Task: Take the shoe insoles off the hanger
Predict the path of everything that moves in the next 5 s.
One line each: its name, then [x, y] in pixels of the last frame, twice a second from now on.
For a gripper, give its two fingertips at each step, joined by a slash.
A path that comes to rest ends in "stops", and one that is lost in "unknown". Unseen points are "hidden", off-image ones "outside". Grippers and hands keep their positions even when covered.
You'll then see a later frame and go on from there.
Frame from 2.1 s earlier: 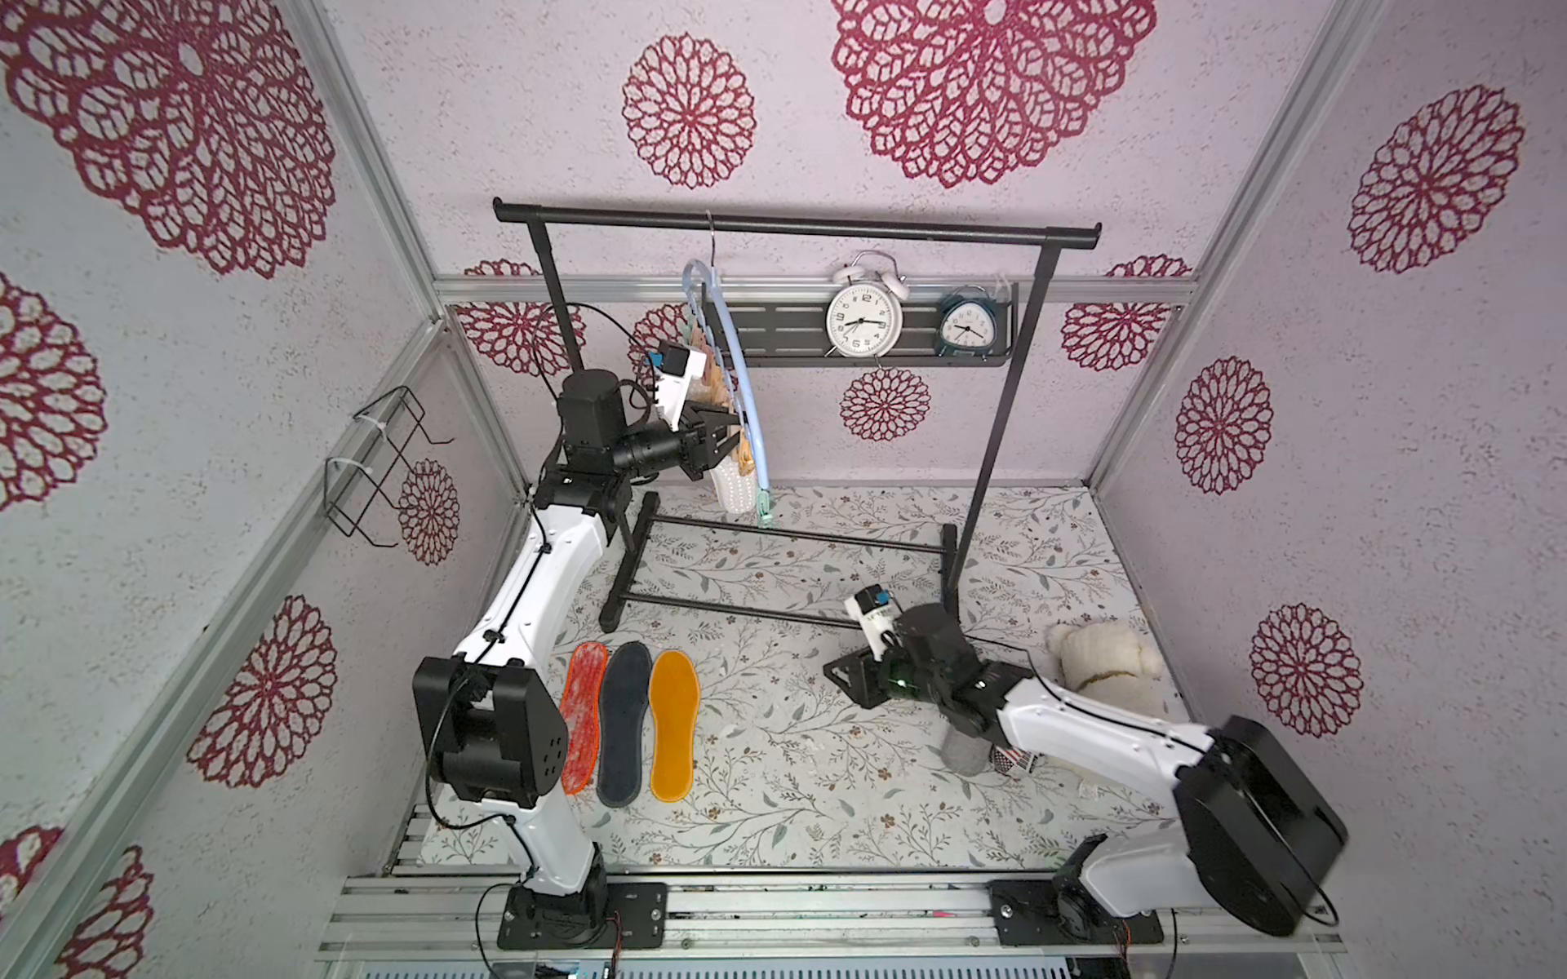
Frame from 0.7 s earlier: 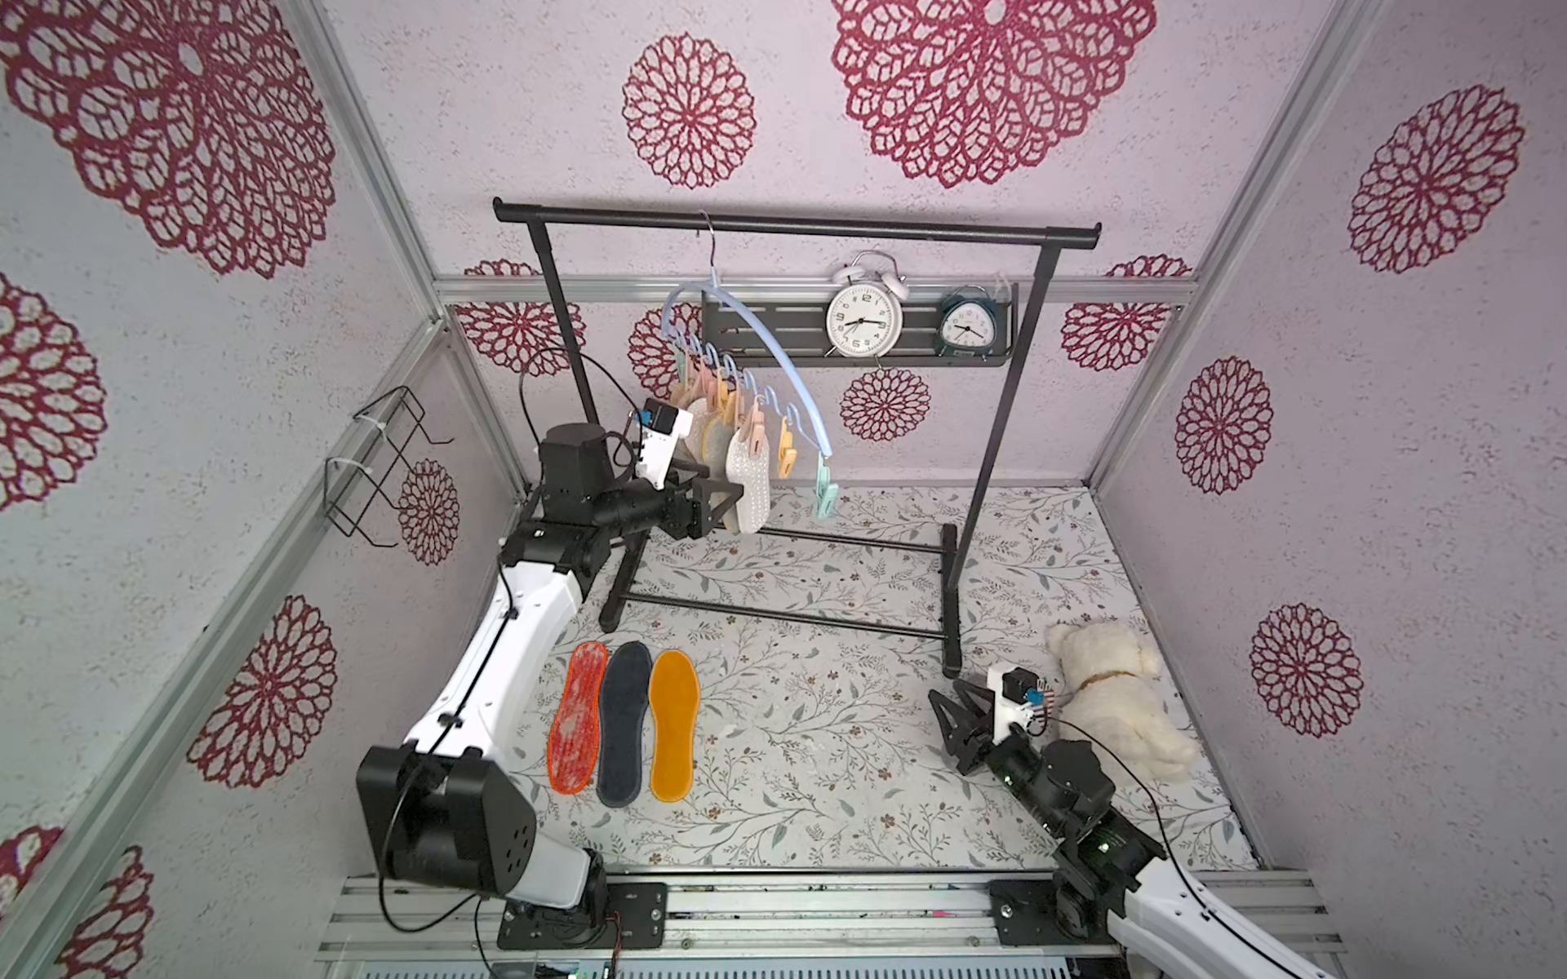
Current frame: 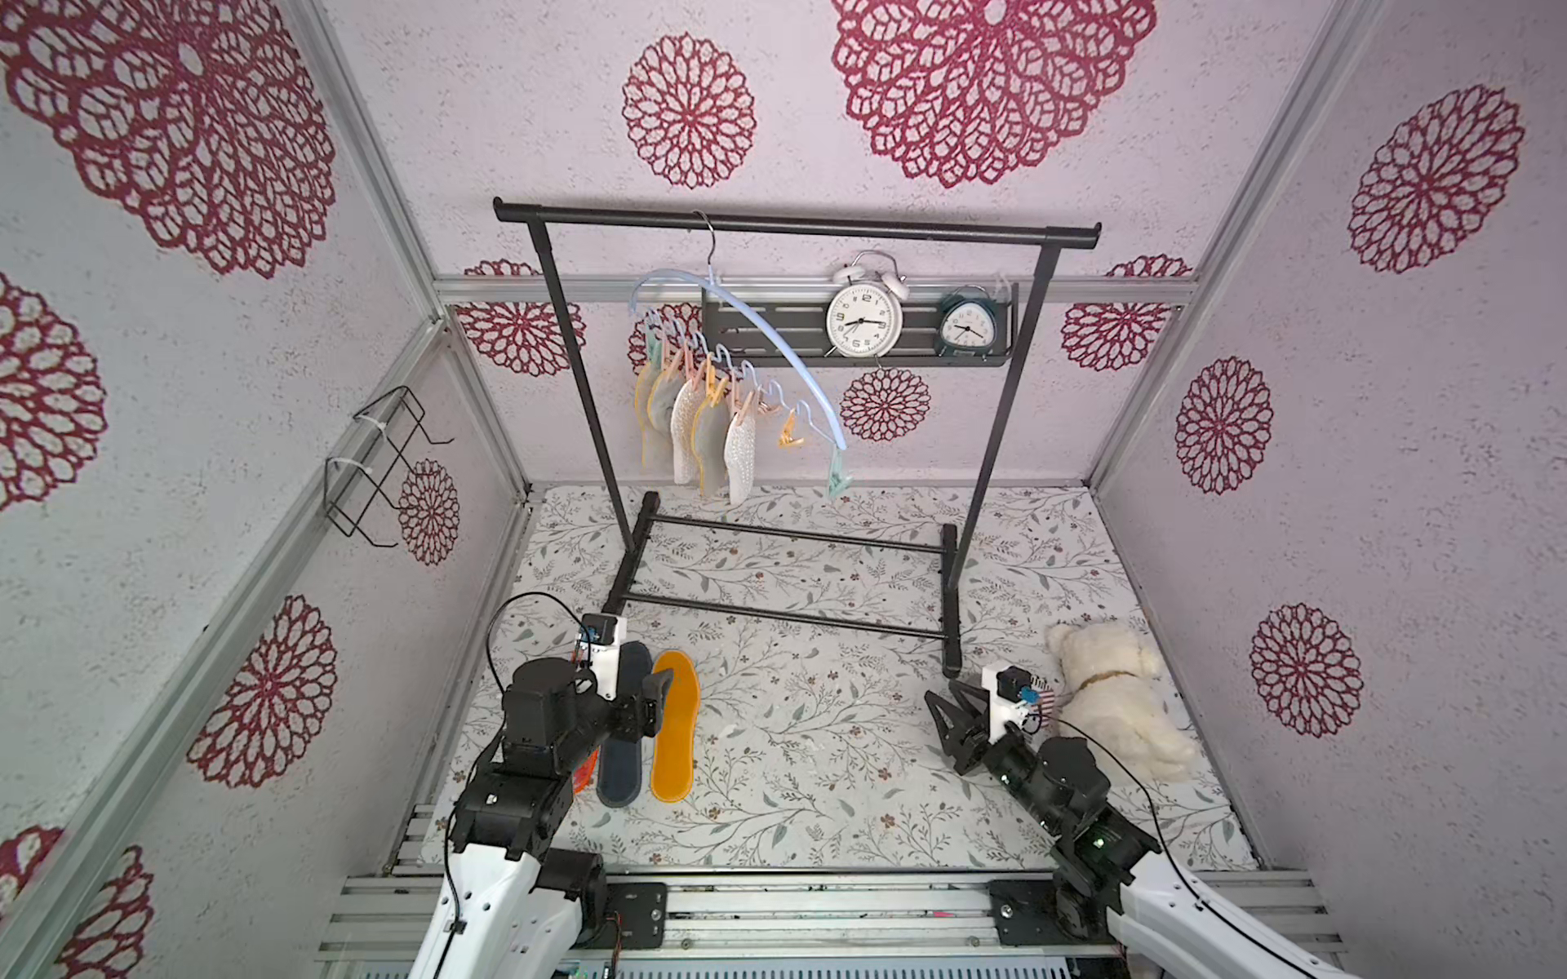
light blue clip hanger: [742, 372] [744, 379] [734, 375] [724, 376] [712, 379] [696, 379] [699, 380] [713, 384] [739, 382] stops
white and black insole: [739, 455] [737, 477] [729, 465] [717, 472] [729, 481] [709, 493] [709, 503] [734, 509] stops
cream and orange insole: [710, 448] [715, 465] [713, 451] [713, 454] [726, 457] [719, 450] [730, 451] [743, 458] [730, 463] [713, 455] [717, 454]
white textured insole: [686, 433] [695, 450] [697, 434] [702, 435] [726, 436] [729, 436] [741, 439] [749, 445] [713, 443] hidden hidden
beige yellow-edged insole: [656, 419] [673, 436] [681, 417] [697, 416] [726, 416] [735, 416] [759, 416] [763, 430] [700, 426] hidden hidden
robot's left gripper: [622, 663]/[673, 675] [629, 665]/[678, 676] [631, 665]/[681, 678] [636, 668]/[686, 682] [637, 668]/[687, 683] [637, 669]/[688, 685] [637, 638]/[687, 651] [657, 509]/[700, 524] [684, 471]/[710, 490] [718, 426]/[738, 450] [730, 405]/[748, 426]
robot's right gripper: [924, 698]/[946, 688] [870, 679]/[891, 666] [773, 557]/[795, 538] [742, 499]/[768, 475] [724, 488]/[741, 466] [717, 486]/[718, 484] [720, 502]/[721, 501] [745, 511]/[746, 509] stops

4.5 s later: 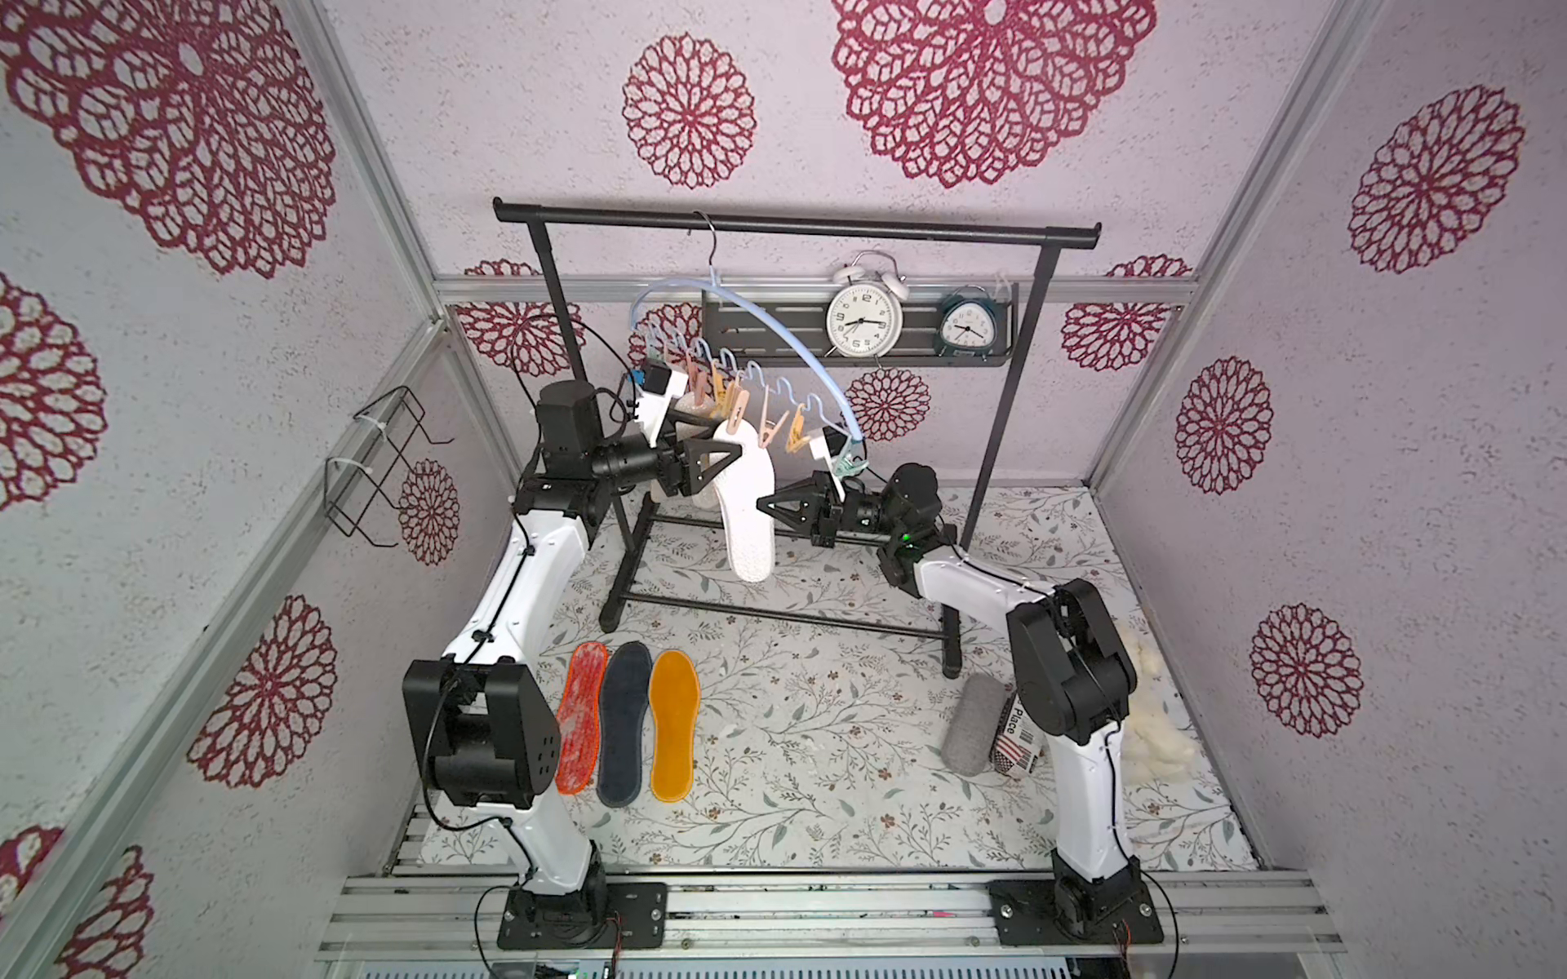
light blue clip hanger: [747, 370] [742, 372] [736, 375] [731, 375] [726, 367] [719, 363] stops
white and black insole: [744, 502] [743, 503] [741, 505] [744, 515] [767, 557] [791, 638] [804, 722] [776, 719] stops
robot's left gripper: [718, 426]/[738, 450] [730, 405]/[748, 426] [737, 399]/[749, 413] [739, 395]/[745, 402] [733, 384]/[741, 391] [724, 386]/[733, 392] [717, 392]/[726, 398] stops
robot's right gripper: [758, 502]/[758, 501] [756, 507]/[756, 506] [755, 505]/[755, 504] [754, 507]/[754, 506] [770, 550]/[770, 550] [795, 641]/[798, 641] [784, 700]/[787, 699] [736, 706]/[762, 698] [792, 718]/[809, 715] [755, 718]/[766, 717] [746, 707]/[756, 705]

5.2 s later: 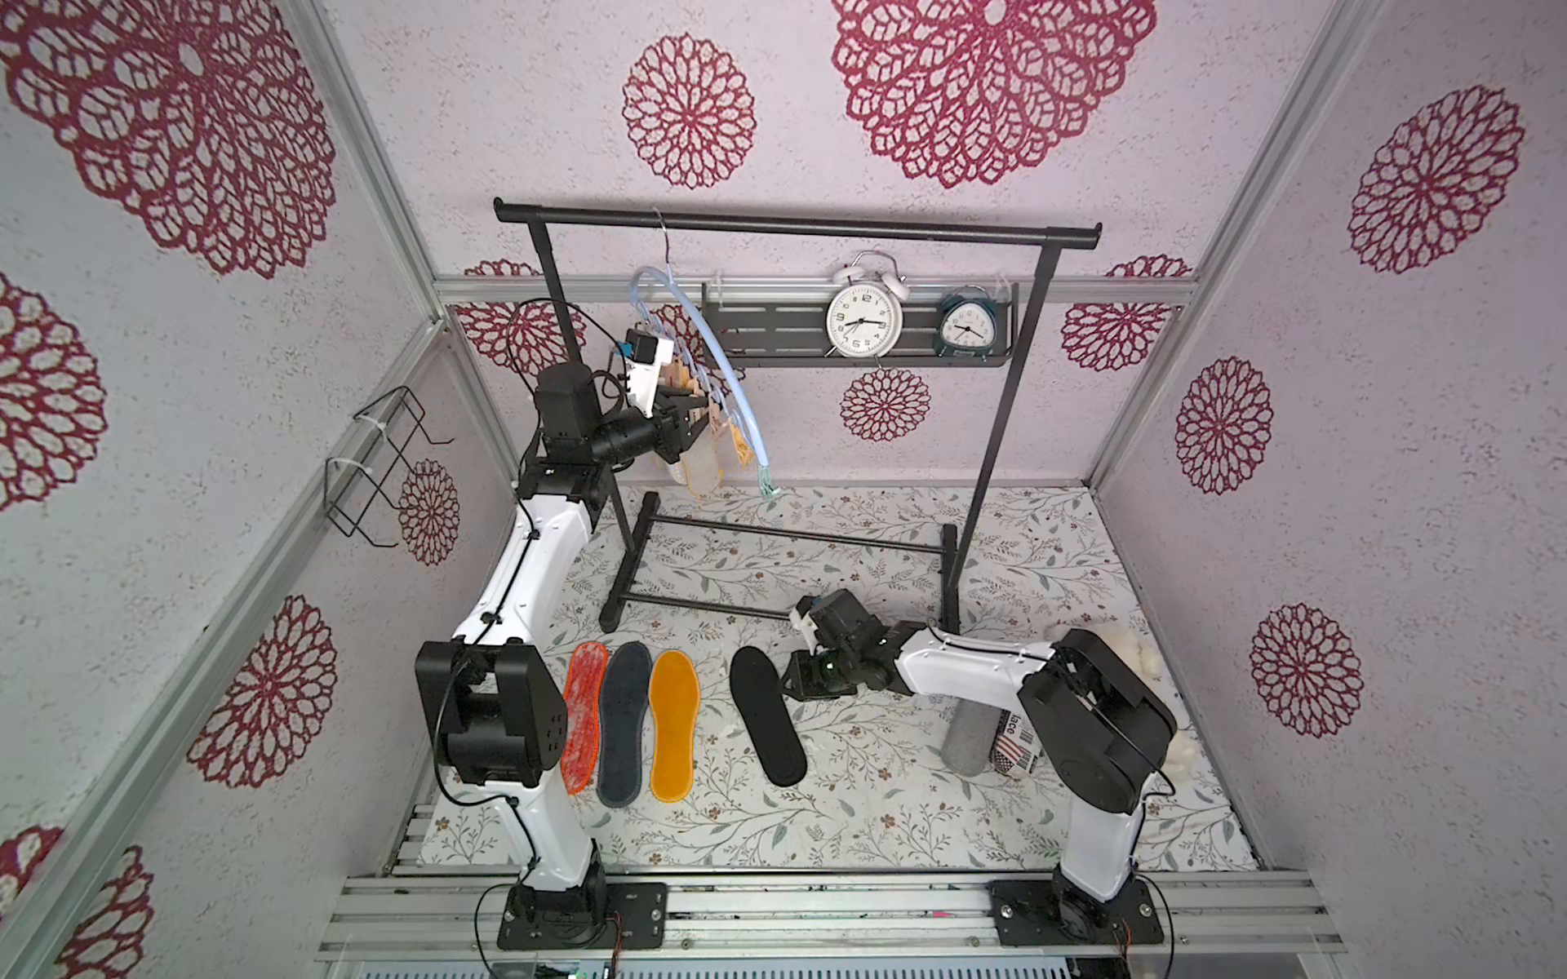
white and black insole: [769, 715] [747, 719] [726, 723] stops
robot's left gripper: [709, 397]/[718, 404] [708, 397]/[717, 403] [705, 399]/[714, 405] [703, 400]/[712, 406] [699, 400]/[708, 406] [685, 433]/[717, 449] [652, 585]/[694, 600] [631, 659]/[679, 669] [639, 664]/[687, 673] stops
robot's right gripper: [779, 691]/[790, 690] [762, 722]/[774, 720] [728, 728]/[740, 726] [818, 661]/[833, 657] [937, 705]/[954, 699] [941, 705]/[960, 699] [938, 704]/[957, 698] [928, 711]/[945, 704] [851, 608]/[867, 596] [752, 495]/[766, 481] [696, 473]/[711, 456]

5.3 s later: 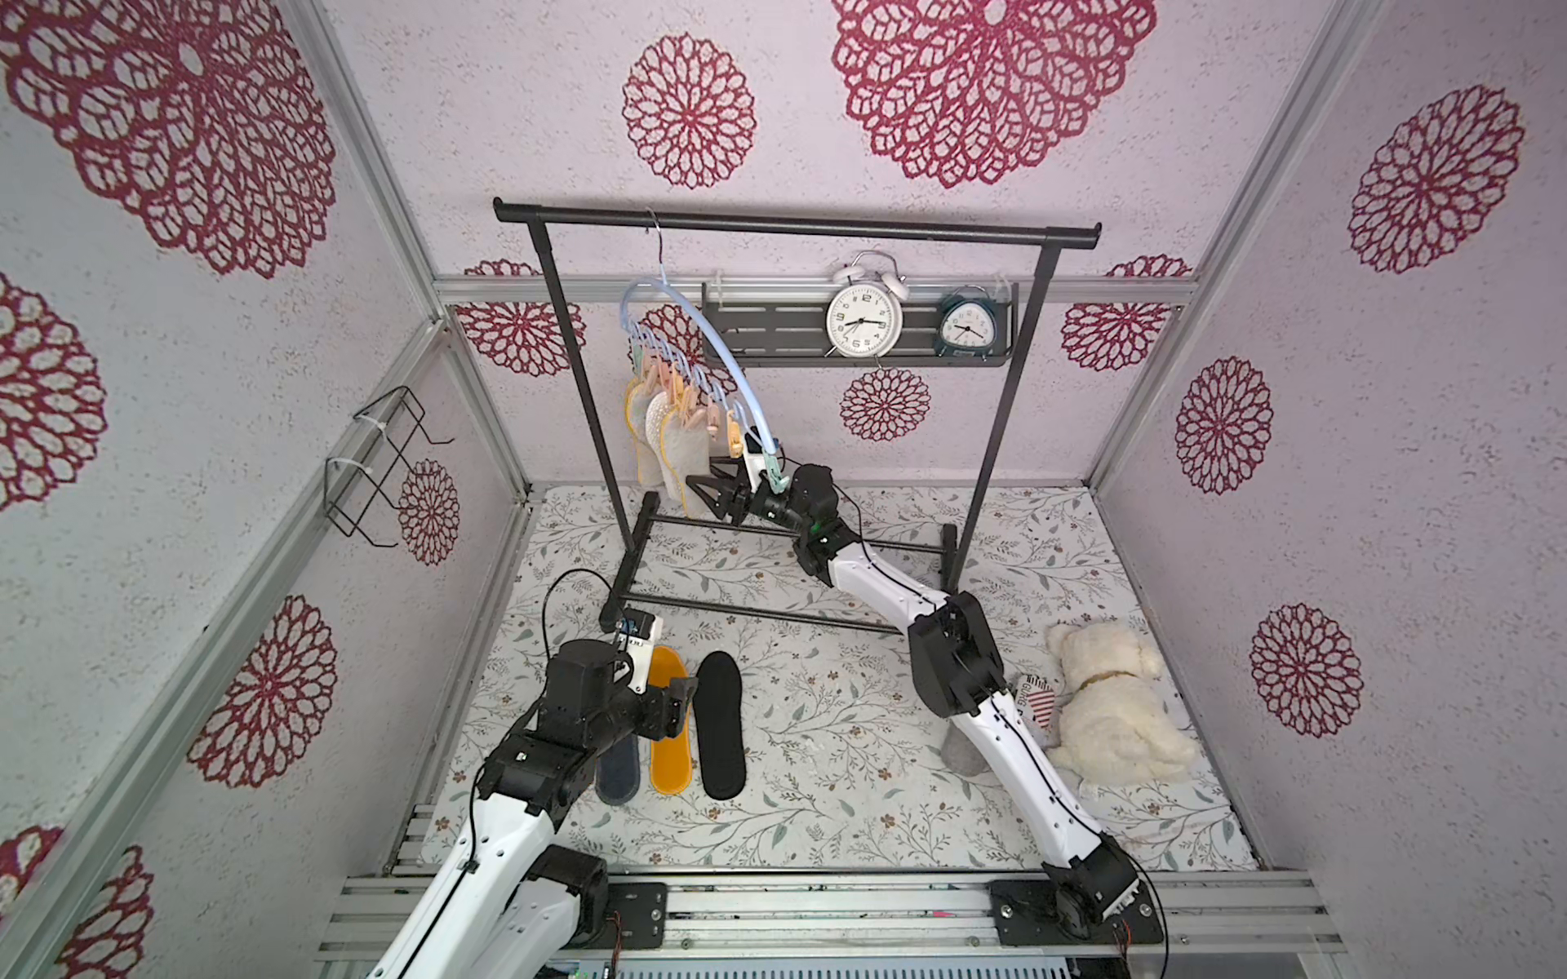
cream and orange insole: [688, 460] [661, 467] [663, 470] [693, 484] [715, 499] [717, 502] [717, 502] [714, 502] [736, 532] [803, 650] [832, 717]
white textured insole: [663, 441] [656, 443] [659, 443] [681, 441] [708, 448] [719, 448] [732, 450] [732, 449] [721, 448] stops
beige yellow-edged insole: [644, 431] [642, 426] [644, 426] [672, 426] [703, 431] [725, 431] stops
robot's left gripper: [650, 671]/[697, 685] [653, 672]/[700, 686] [654, 672]/[701, 686] [634, 547]/[682, 557] [661, 423]/[696, 441] [686, 404]/[709, 422] [711, 394]/[724, 407] [715, 387]/[719, 391] [712, 384]/[716, 387] stops
robot's right gripper: [685, 479]/[700, 461] [674, 482]/[678, 476] [673, 481]/[674, 480] [706, 496]/[707, 494] [726, 509]/[727, 507] [726, 512]/[727, 511] [726, 512]/[726, 511] [726, 516]/[726, 515] [741, 545]/[742, 544] [815, 622]/[817, 622] [824, 717]/[826, 717]

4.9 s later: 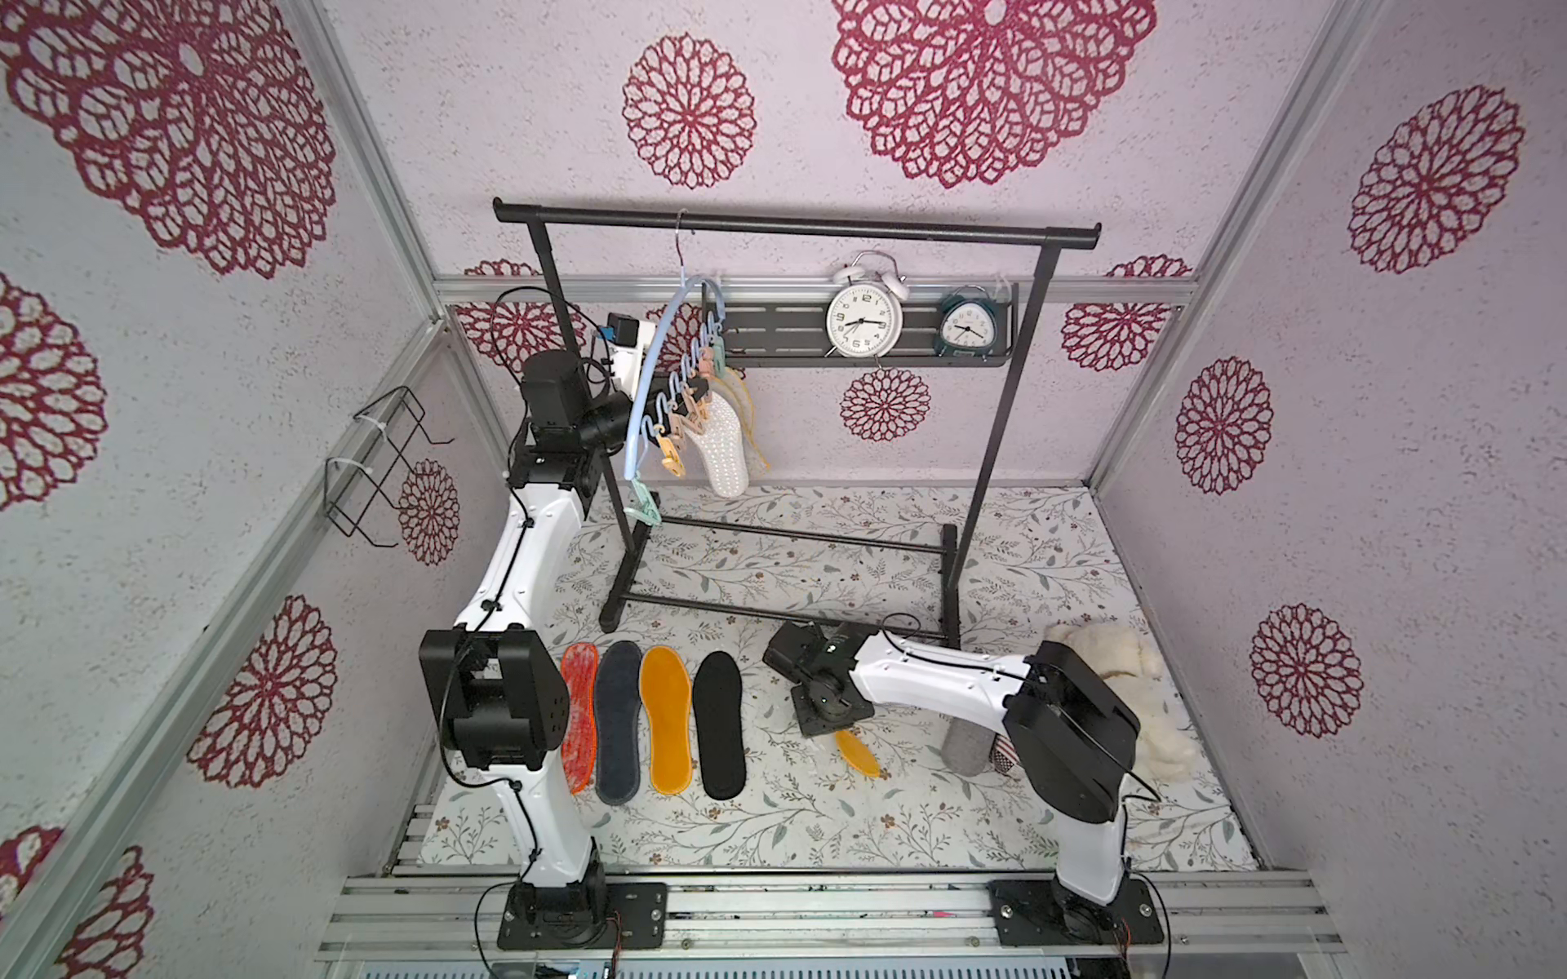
cream and orange insole: [835, 717] [810, 717] [806, 713] [793, 710] [772, 706] stops
beige yellow-edged insole: [737, 426] [730, 431] [732, 429] [736, 430] [733, 429] [731, 428] [730, 428] [732, 428] [732, 428] [726, 426] [694, 416]
robot's left gripper: [700, 381]/[705, 384] [697, 385]/[702, 388] [696, 386]/[702, 390] [696, 387]/[702, 391] [696, 387]/[701, 391] [695, 387]/[701, 390] [695, 387]/[701, 390] [693, 386]/[699, 390] [691, 387]/[697, 391] [684, 389]/[699, 397] [660, 443]/[706, 469]
robot's right gripper: [828, 718]/[830, 718] [767, 726]/[796, 718] [808, 701]/[832, 698] [797, 723]/[815, 722] [771, 724]/[789, 722] [791, 699]/[809, 698] [772, 693]/[790, 691] [843, 663]/[862, 657] [942, 682]/[963, 676] [955, 689]/[976, 685] [955, 688]/[976, 684]

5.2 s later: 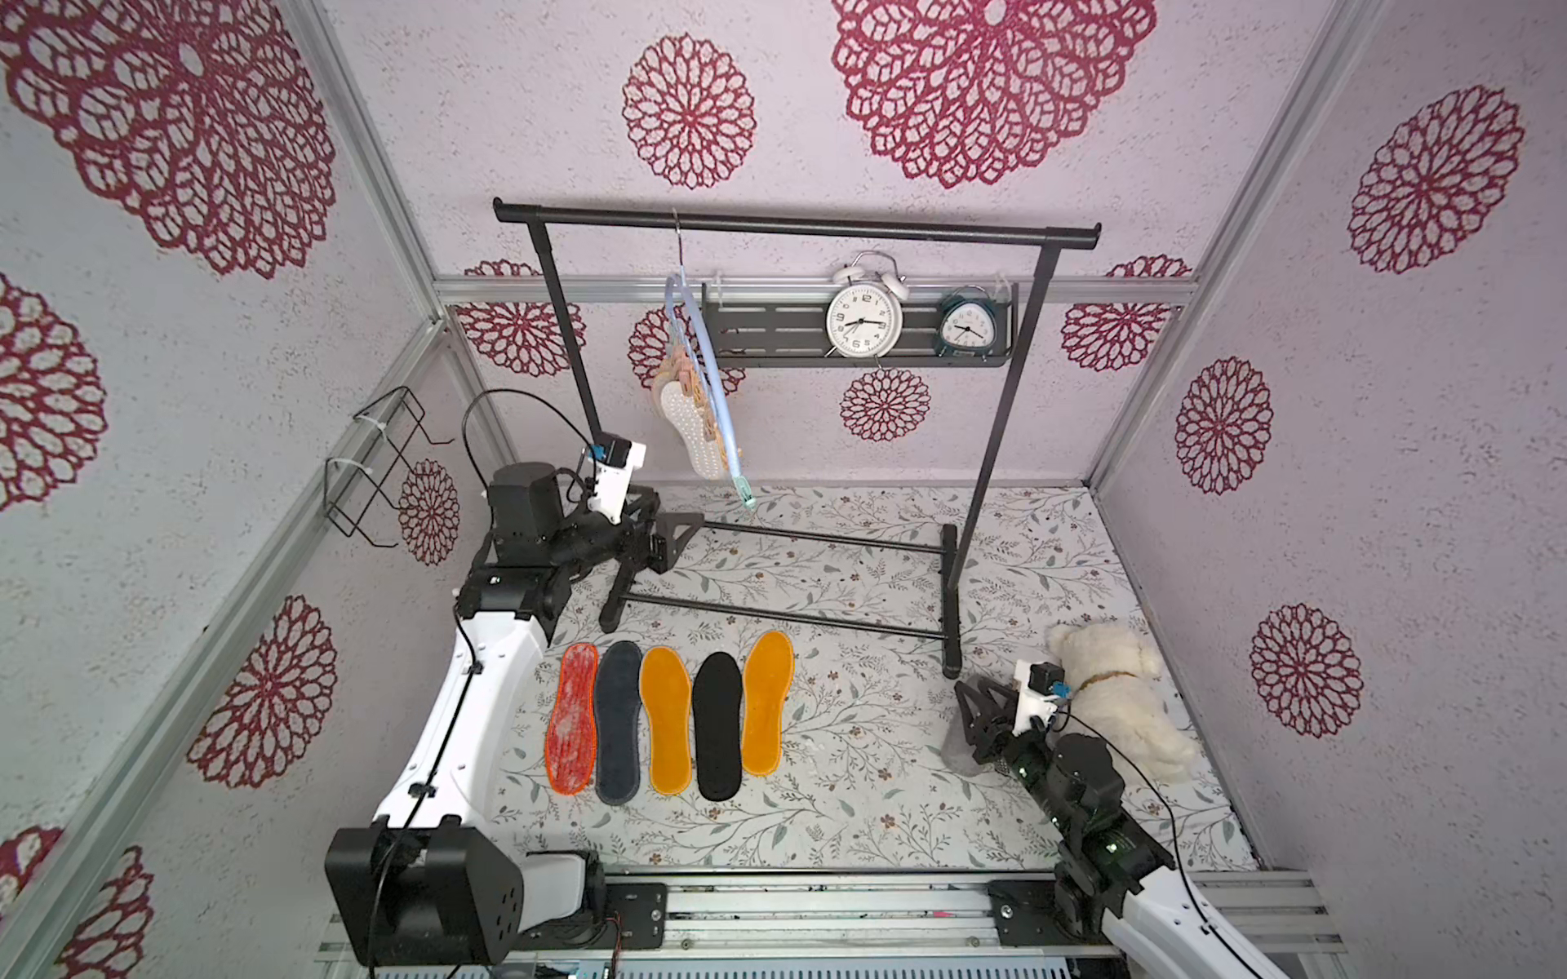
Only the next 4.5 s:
beige yellow-edged insole: [678, 411] [660, 426] [648, 432] [654, 429] [672, 424] [672, 419] [686, 419] stops
robot's left gripper: [653, 494]/[700, 519] [641, 659]/[688, 664] [645, 660]/[690, 664] [648, 660]/[693, 666] [654, 662]/[700, 669] [664, 668]/[709, 677] stops
robot's right gripper: [955, 688]/[976, 684] [952, 689]/[973, 685] [883, 670]/[903, 660] [754, 518]/[772, 505] [699, 481]/[719, 465] [693, 463]/[718, 446] [697, 469]/[722, 453] [702, 465]/[728, 448] [690, 489]/[710, 471] [697, 478]/[720, 461]

